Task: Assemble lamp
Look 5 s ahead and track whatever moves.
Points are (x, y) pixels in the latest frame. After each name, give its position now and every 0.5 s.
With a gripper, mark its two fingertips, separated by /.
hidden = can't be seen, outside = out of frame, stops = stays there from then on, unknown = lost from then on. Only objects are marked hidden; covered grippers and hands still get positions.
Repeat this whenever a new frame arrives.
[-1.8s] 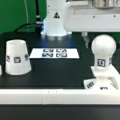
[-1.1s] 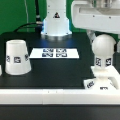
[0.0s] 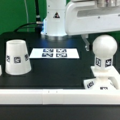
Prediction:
gripper: (93, 49)/outside (93, 50)/(116, 45) (95, 50)/(112, 45) (93, 48)/(115, 46) (94, 46)/(116, 49) (97, 45)/(116, 50) (95, 45)/(119, 50) (93, 47)/outside (93, 49)/(118, 46) (96, 50)/(113, 46) (96, 50)/(113, 46)

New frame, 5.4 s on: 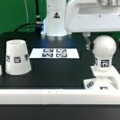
gripper: (94, 49)/(117, 48) (93, 48)/(116, 50) (95, 47)/(115, 51) (92, 47)/(119, 50) (95, 49)/outside (96, 51)/(119, 47) (99, 51)/(115, 47) (97, 51)/(116, 47) (96, 49)/(119, 50) (99, 47)/outside (97, 46)/outside

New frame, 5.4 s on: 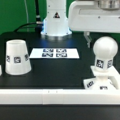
gripper: (95, 47)/outside (93, 49)/(119, 48) (97, 51)/(118, 47) (100, 51)/(115, 47) (96, 50)/(118, 48) (94, 48)/(118, 50) (96, 47)/(117, 51) (95, 47)/outside (95, 49)/outside (96, 51)/outside (99, 51)/(116, 45)

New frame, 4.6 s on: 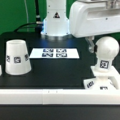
white lamp bulb: (106, 53) (106, 54) (105, 54) (105, 54) (105, 54) (105, 54) (105, 54) (103, 53) (100, 53) stops
white lamp base: (102, 82) (102, 82) (102, 82) (102, 82) (102, 82) (103, 82) (103, 82) (100, 81) (96, 81) stops
gripper: (96, 51)/(119, 47) (99, 52)/(114, 45) (100, 53)/(107, 45) (100, 52)/(107, 45) (96, 50)/(113, 46) (94, 49)/(117, 48) (94, 48)/(118, 49) (96, 45)/(116, 50) (95, 44)/(115, 51) (96, 37)/(119, 43) (82, 26)/(105, 30)

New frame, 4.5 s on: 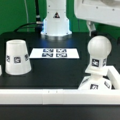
white lamp shade: (18, 58) (18, 58) (18, 58) (18, 58) (18, 58) (18, 58) (18, 57) (20, 57) (21, 57) (26, 54) (46, 34)
gripper: (96, 37)/(119, 43) (82, 26)/(105, 30) (74, 28)/(98, 30) (49, 32)/(72, 34) (39, 32)/(61, 34) (24, 36)/(46, 37) (20, 41)/(41, 42) (21, 45)/(39, 46) (29, 47)/(31, 47) (34, 45)/(35, 45) (59, 18)/(61, 18)

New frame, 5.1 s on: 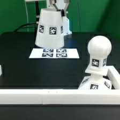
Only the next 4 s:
white lamp shade: (50, 29) (61, 24) (78, 16) (96, 9) (106, 20) (100, 36) (98, 45) (98, 56) (98, 56)
gripper: (61, 16)/(62, 16) (67, 13)/(69, 13) outside outside outside (112, 23)/(114, 23) (113, 29)/(115, 29) (106, 26)/(118, 25) (99, 14)/outside

